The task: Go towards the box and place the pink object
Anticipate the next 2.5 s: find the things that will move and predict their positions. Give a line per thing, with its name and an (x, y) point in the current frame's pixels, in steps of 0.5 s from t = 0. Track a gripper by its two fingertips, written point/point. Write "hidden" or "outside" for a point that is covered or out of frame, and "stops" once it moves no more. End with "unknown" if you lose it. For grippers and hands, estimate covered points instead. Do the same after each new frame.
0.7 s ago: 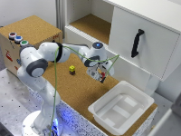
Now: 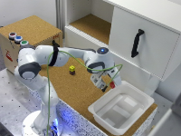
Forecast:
small red-pink block: (112, 85) (122, 99) (125, 107) (125, 109) stops
gripper: (115, 82)/(113, 79) (125, 97)/(124, 94) (129, 106)/(128, 103) (129, 107)/(129, 103) (129, 102)/(126, 93) (120, 88)/(114, 79)

